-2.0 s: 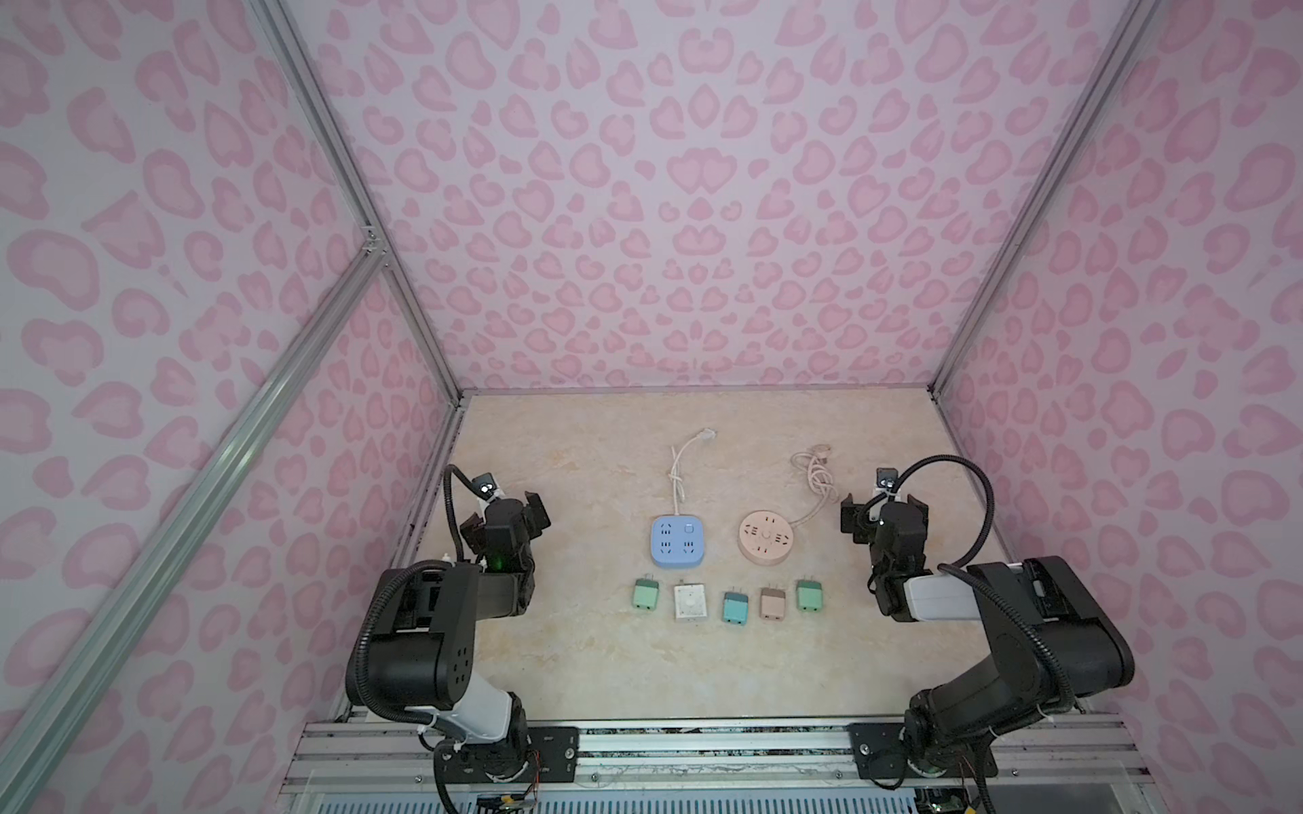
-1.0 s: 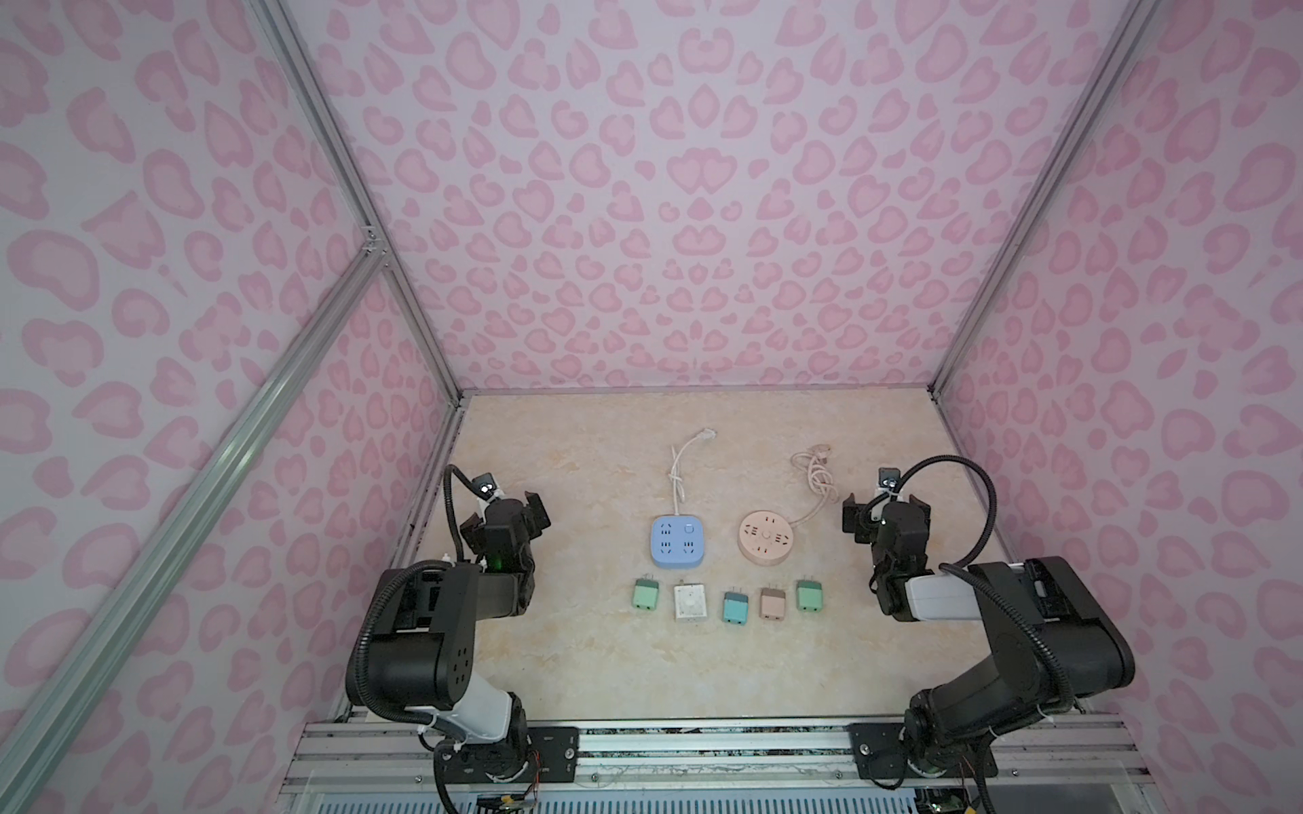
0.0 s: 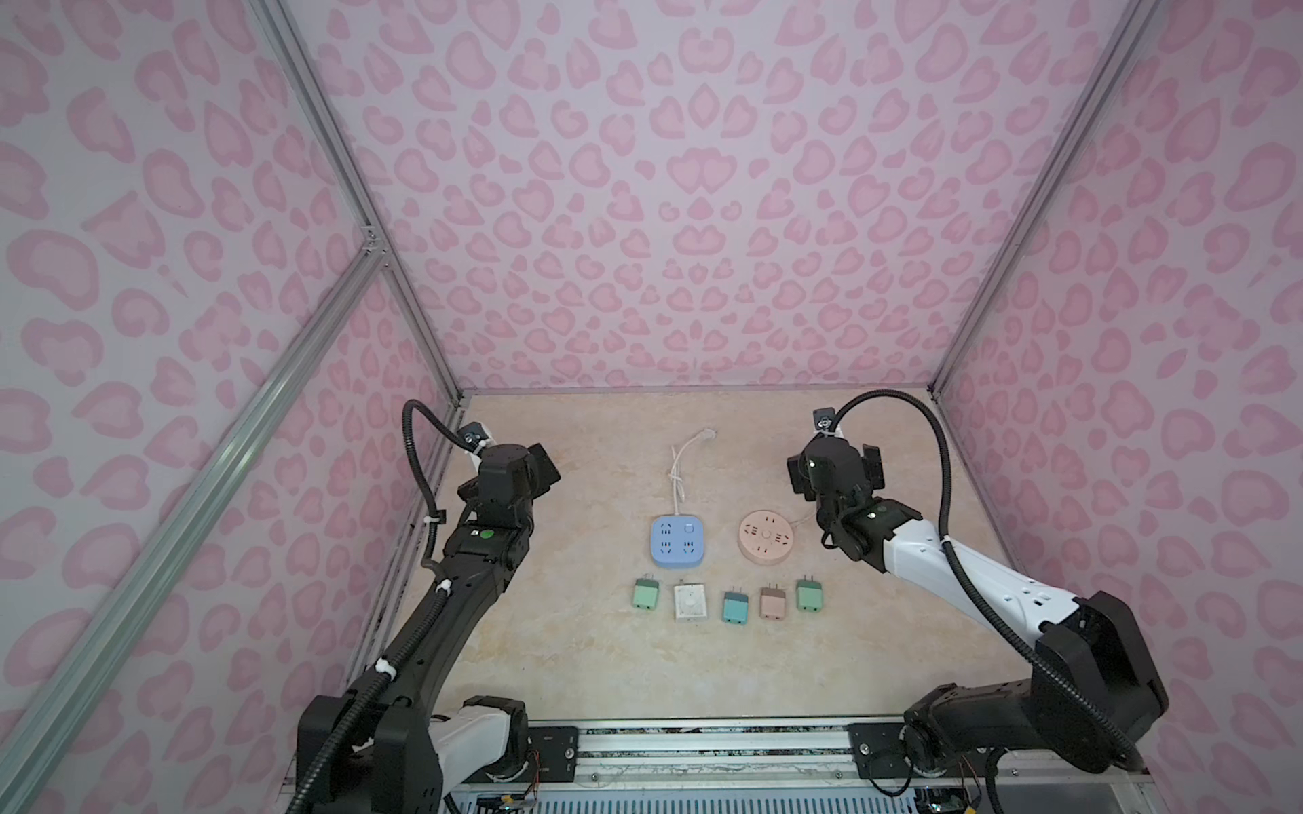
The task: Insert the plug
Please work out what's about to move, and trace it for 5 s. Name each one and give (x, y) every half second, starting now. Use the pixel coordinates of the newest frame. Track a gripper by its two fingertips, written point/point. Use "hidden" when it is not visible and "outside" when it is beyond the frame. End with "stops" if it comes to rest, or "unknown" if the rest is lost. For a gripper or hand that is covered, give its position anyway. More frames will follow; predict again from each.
green plug adapter: (810, 596) (810, 596) (810, 596) hidden hidden hidden (756, 574) (746, 577) (743, 577) (738, 574) (726, 558)
robot's left gripper: (486, 475)/(535, 449) (557, 541)/(606, 523) (598, 548)/(646, 533) (632, 545)/(682, 539) (633, 546)/(684, 539) (636, 548)/(686, 544) (689, 557)/(728, 552) (708, 565)/(739, 559) (720, 568)/(743, 565) (731, 567)/(741, 565) (723, 554)/(732, 550)
robot's right gripper: (807, 455)/(862, 448) (810, 560)/(855, 554) (803, 590)/(842, 591) (798, 597)/(827, 598) (797, 603)/(822, 604) (783, 584)/(799, 579) (753, 596)/(766, 584) (744, 591)/(756, 578) (731, 583)/(744, 570) (727, 584)/(740, 570) (721, 574)/(746, 550)

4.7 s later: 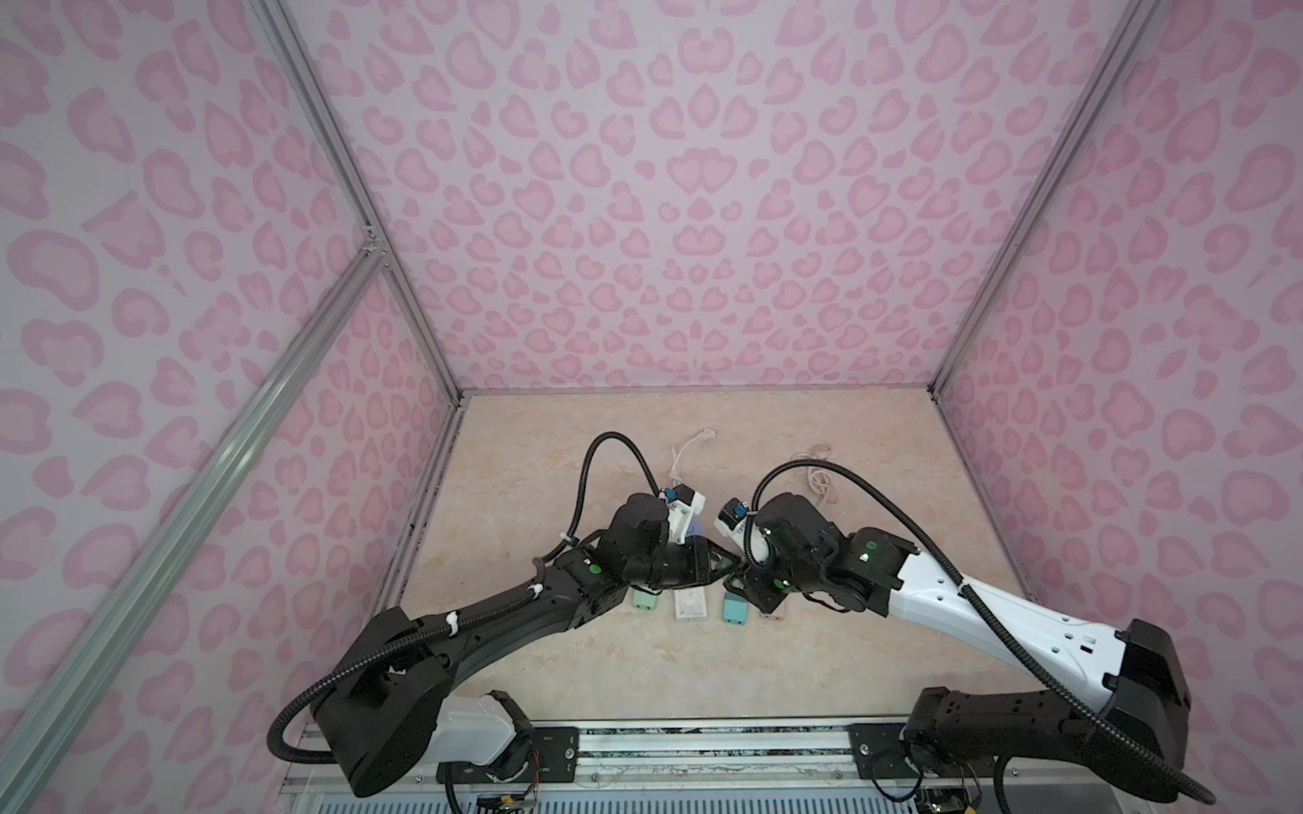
green plug adapter: (737, 574) (717, 545) (705, 522) (708, 513) (710, 508) (708, 507) (717, 482) (759, 491) (779, 501) (779, 508) (777, 512)
robot's left gripper: (731, 566)/(740, 565) (704, 531)/(712, 523) (698, 527)/(700, 514) (703, 514)/(704, 502) (707, 514)/(708, 501) (705, 516)/(707, 496) (617, 505)/(643, 470) (567, 541)/(608, 518) stops
robot's right gripper: (727, 583)/(739, 571) (732, 565)/(760, 543) (720, 536)/(740, 515) (713, 527)/(732, 505) (708, 519)/(720, 504) (708, 514)/(715, 505) (720, 486)/(733, 482) (766, 485)/(781, 484) (779, 495)/(795, 496) (778, 502)/(793, 507) (772, 505)/(786, 510)

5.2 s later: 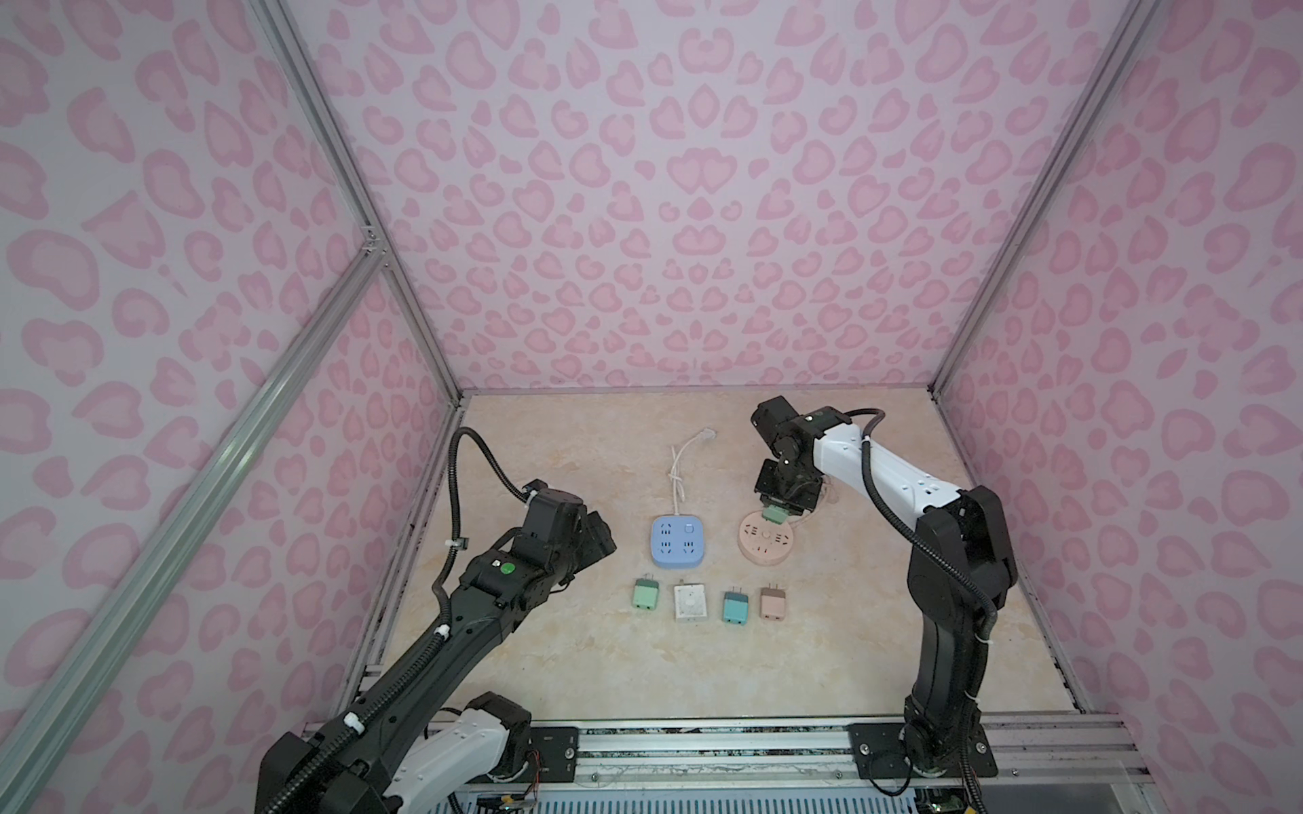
robot's left gripper: (567, 550)/(608, 528) (567, 553)/(608, 531) (568, 552)/(609, 530) (570, 551)/(610, 530) (569, 553)/(610, 532) (573, 555)/(615, 535) (575, 560)/(622, 539) (584, 563)/(629, 542) stops
robot's right gripper: (771, 506)/(786, 511) (770, 507)/(785, 512) (767, 509)/(782, 512) (764, 515)/(779, 518) (763, 512)/(779, 512) (753, 513)/(783, 511) (759, 552)/(794, 549) (755, 586)/(789, 582) (760, 608)/(788, 606) stops

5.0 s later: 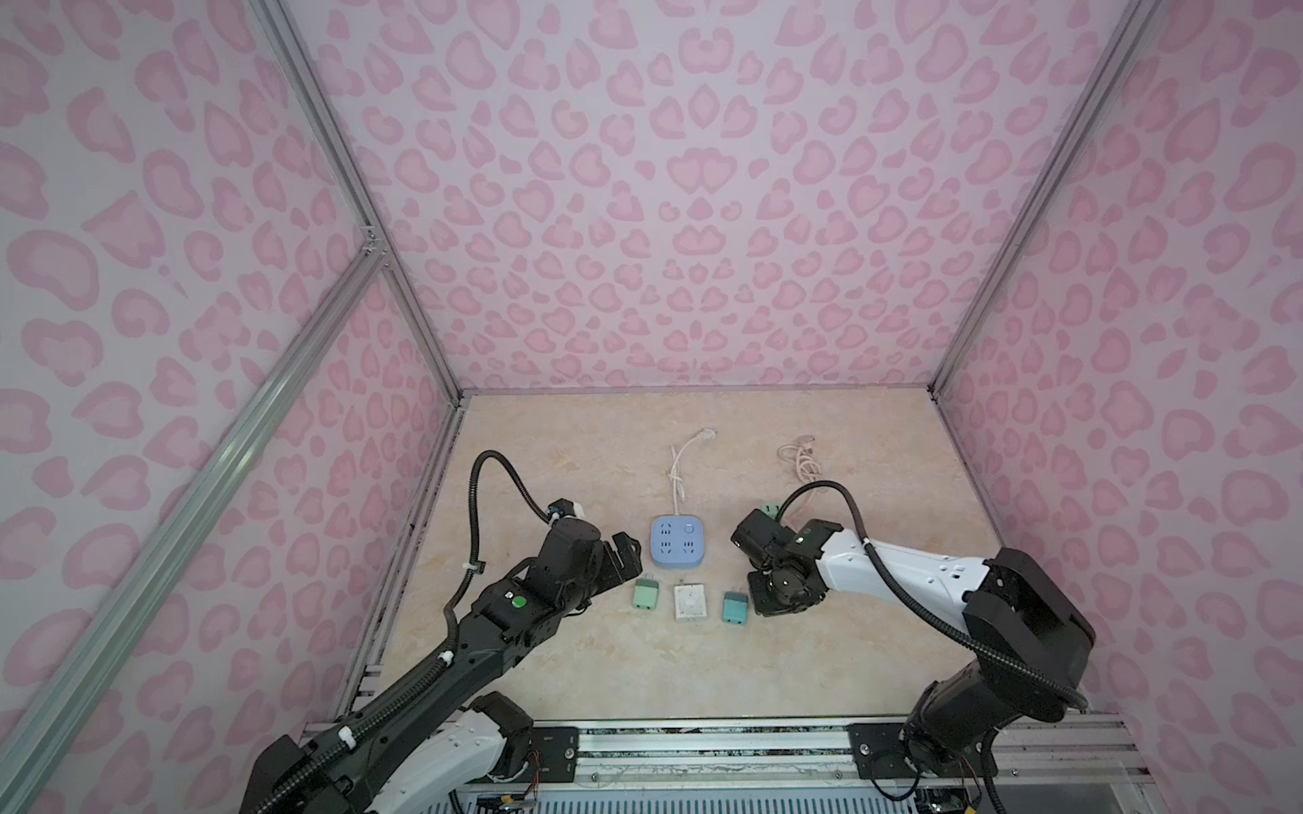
pink plug adapter: hidden hidden hidden hidden hidden hidden hidden hidden (718, 560) (703, 529) (691, 493)
robot's left gripper: (593, 566)/(639, 545) (650, 569)/(689, 555) (688, 574)/(717, 565) (702, 577)/(725, 571) (709, 573)/(723, 569) (709, 571)/(723, 567) (716, 568)/(723, 566) (715, 567)/(723, 564) (716, 555)/(724, 550) (689, 526)/(694, 517) (675, 492)/(680, 485)
robot's right gripper: (765, 605)/(778, 603) (744, 589)/(760, 580) (720, 591)/(734, 579) (712, 592)/(725, 579) (707, 592)/(721, 579) (711, 588)/(725, 576) (714, 584)/(728, 572) (713, 585)/(727, 573) (713, 564)/(747, 540) (746, 496)/(768, 496) (736, 484)/(742, 497)

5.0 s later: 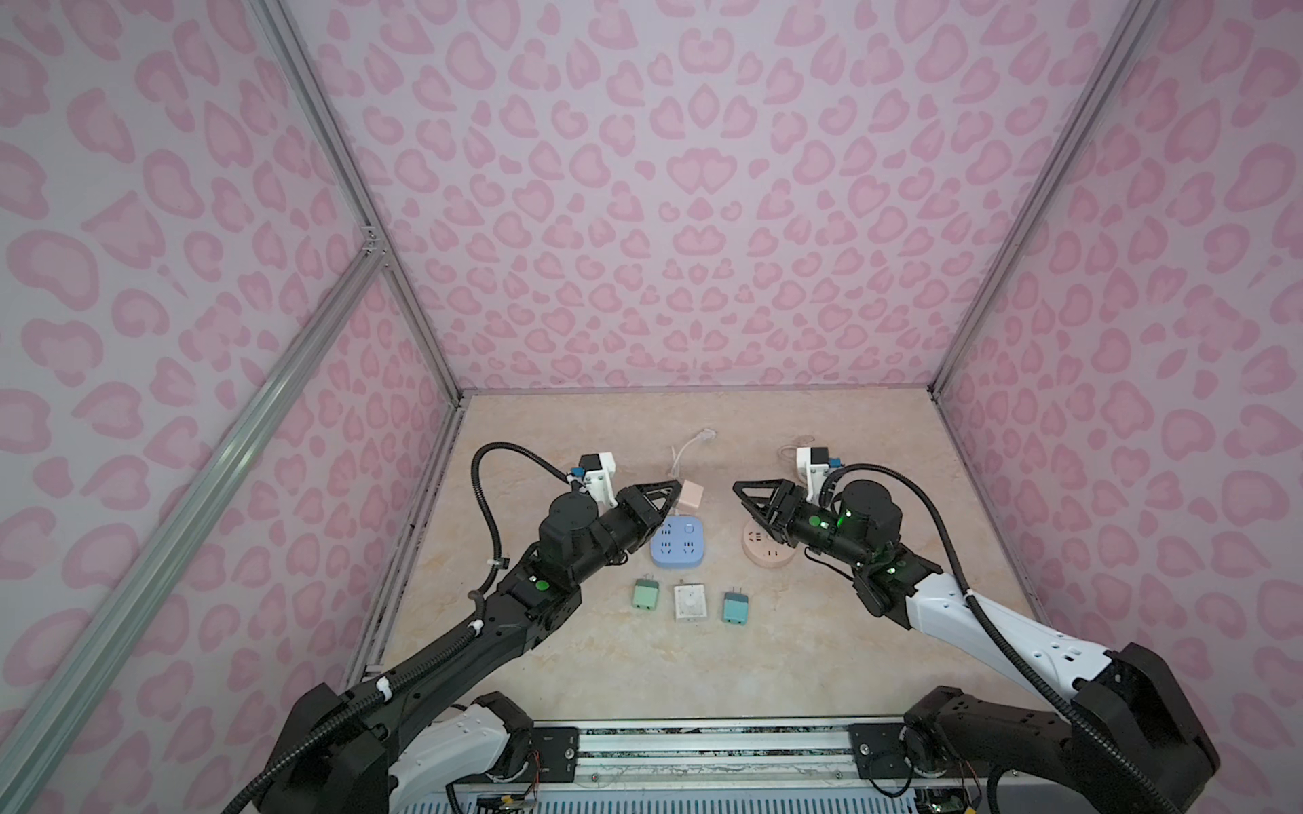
pink plug adapter: (690, 495) (700, 482) (705, 475) (718, 477) (770, 504) (797, 533) (800, 532) (789, 533) (785, 532) stops
robot's left gripper: (674, 492)/(679, 485) (690, 478)/(693, 470) (696, 477)/(698, 468) (681, 489)/(698, 460) (575, 535)/(621, 519) (570, 547)/(616, 531) (575, 549)/(619, 533) (579, 551)/(623, 536) stops
robot's right gripper: (735, 486)/(742, 499) (719, 478)/(722, 490) (707, 474)/(707, 482) (715, 473)/(715, 477) (773, 508)/(782, 510) (796, 526)/(806, 526) (796, 522)/(806, 521) (789, 523)/(798, 523) (785, 526)/(794, 526) (782, 530)/(791, 530) (772, 531)/(781, 531)

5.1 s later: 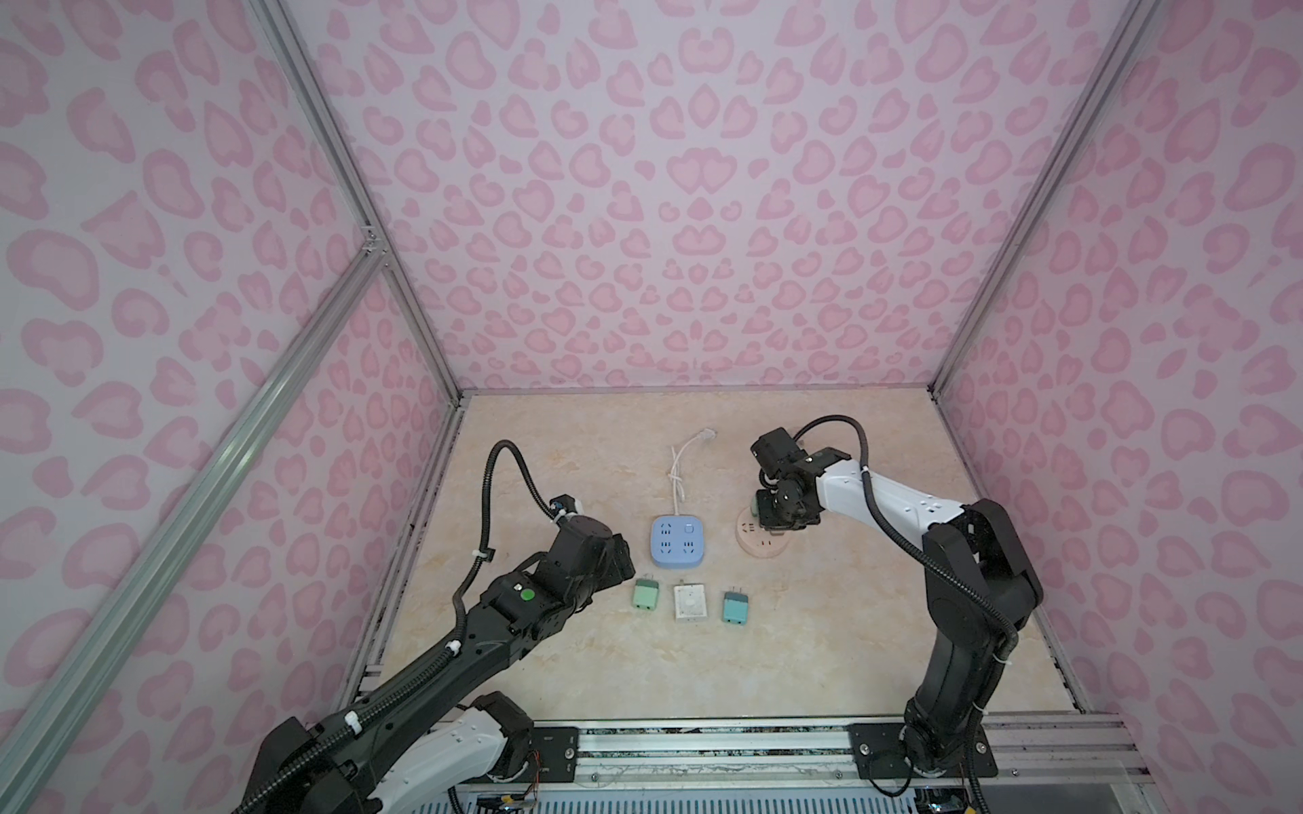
teal plug adapter: (735, 606) (735, 606) (735, 606) (735, 606) (735, 606) (735, 606) hidden hidden hidden (721, 586) (715, 580)
robot's left gripper: (584, 560)/(626, 546) (583, 560)/(626, 545) (583, 559)/(626, 545) (590, 560)/(632, 545) (596, 561)/(638, 547) (600, 561)/(641, 547) (600, 561)/(641, 547) (601, 563)/(642, 549) (609, 565)/(644, 553) (642, 569)/(672, 561) (669, 574)/(695, 563)
robot's right gripper: (772, 531)/(781, 530) (770, 528)/(782, 527) (767, 534)/(790, 533) (753, 568)/(776, 564) (736, 577)/(766, 571) (727, 595)/(757, 587) (723, 612)/(753, 602) (732, 615)/(755, 607) (734, 616)/(747, 610) (727, 605)/(739, 593) (716, 596)/(728, 583)

